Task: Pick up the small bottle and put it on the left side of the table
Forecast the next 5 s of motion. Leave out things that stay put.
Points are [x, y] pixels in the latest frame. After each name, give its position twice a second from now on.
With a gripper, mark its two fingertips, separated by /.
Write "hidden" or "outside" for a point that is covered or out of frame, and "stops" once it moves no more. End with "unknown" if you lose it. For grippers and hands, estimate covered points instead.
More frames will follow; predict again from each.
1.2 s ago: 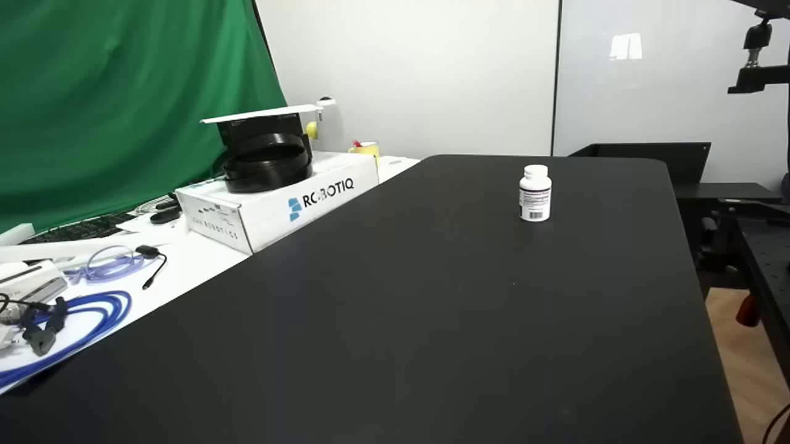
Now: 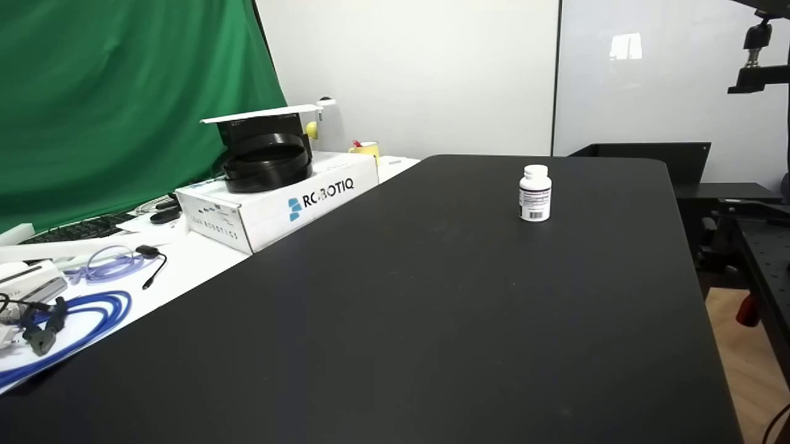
gripper: outside outside [503, 26]/[489, 35] [520, 72]/[504, 85] [549, 86]/[530, 98] [555, 90]/[536, 102] [553, 109]/[535, 122] [539, 144]/[520, 160] [539, 157]/[519, 173] [541, 161]/[521, 177] [535, 171]/[522, 181]

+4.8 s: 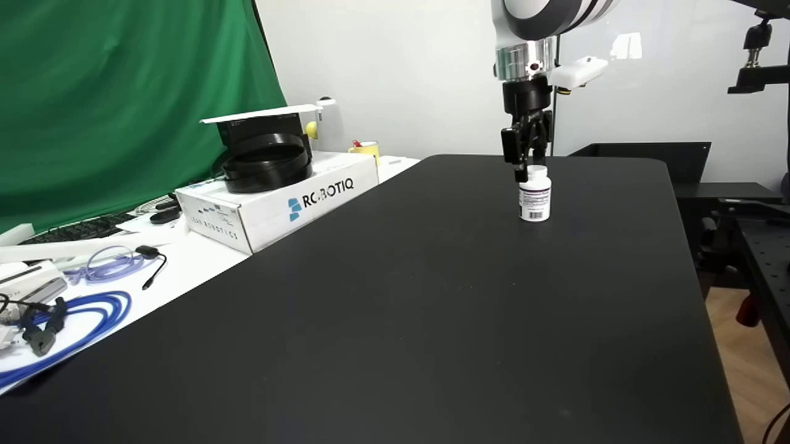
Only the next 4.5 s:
small white pill bottle: [535, 194] [531, 194] [483, 199] [431, 205] [389, 222] [373, 266] [356, 311] [361, 331] stops
gripper: [539, 168]/[522, 180] [532, 172]/[522, 180] [503, 163]/[491, 170] [437, 162]/[423, 168] [383, 188]/[366, 198] [344, 231]/[325, 247] [347, 272]/[331, 295] [356, 292]/[338, 324] [337, 240]/[298, 290] [337, 173]/[294, 209]

